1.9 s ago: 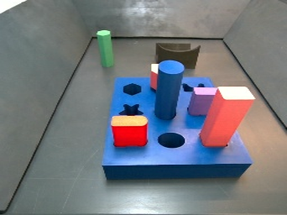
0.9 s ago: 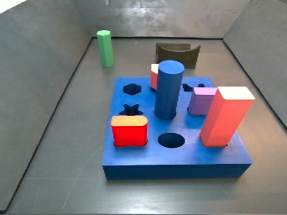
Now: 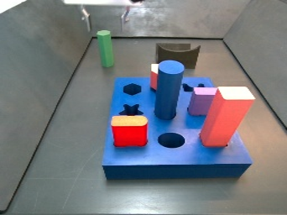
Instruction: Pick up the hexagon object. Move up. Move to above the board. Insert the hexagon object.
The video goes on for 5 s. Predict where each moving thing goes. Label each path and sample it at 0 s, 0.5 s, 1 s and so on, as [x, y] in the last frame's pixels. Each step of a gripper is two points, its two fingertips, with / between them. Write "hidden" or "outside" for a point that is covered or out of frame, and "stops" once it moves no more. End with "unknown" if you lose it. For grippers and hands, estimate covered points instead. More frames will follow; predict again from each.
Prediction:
green hexagonal peg: [105, 48] [105, 48] [101, 48] [102, 48] [102, 46] [101, 34] [99, 18] hidden hidden hidden hidden
gripper: [122, 31]/[94, 31] [117, 43]/[90, 43] [108, 47]/[96, 47] [109, 46]/[97, 46] [110, 45]/[98, 45] [108, 32]/[95, 32] [107, 15]/[94, 15] outside outside outside outside

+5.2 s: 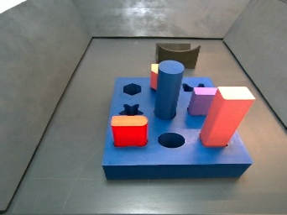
green hexagonal peg: hidden hidden [135, 1] [135, 26] [134, 50] [133, 65] [131, 65] [131, 67] [132, 68] [133, 68] [134, 75]
gripper: outside outside outside [146, 19]/[123, 17] [146, 50]/[127, 49] [144, 65]/[126, 63] [143, 66]/[125, 64] [142, 67]/[124, 64] [142, 68]/[125, 65] [143, 67]/[125, 65] [143, 77]/[126, 75]

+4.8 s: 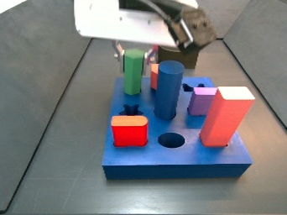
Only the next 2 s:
blue board with shaped holes: [173, 131] [174, 131] [172, 131] [167, 129] [162, 128]
blue cylinder peg: [169, 90] [169, 90] [168, 90] [164, 88] [160, 87]
red rounded peg: [130, 131] [130, 131] [128, 129] [121, 126] [115, 122]
tall salmon rectangular peg: [226, 116] [226, 117] [224, 117] [217, 117] [209, 116]
purple block peg: [202, 101] [203, 102] [201, 102] [197, 102] [193, 101]

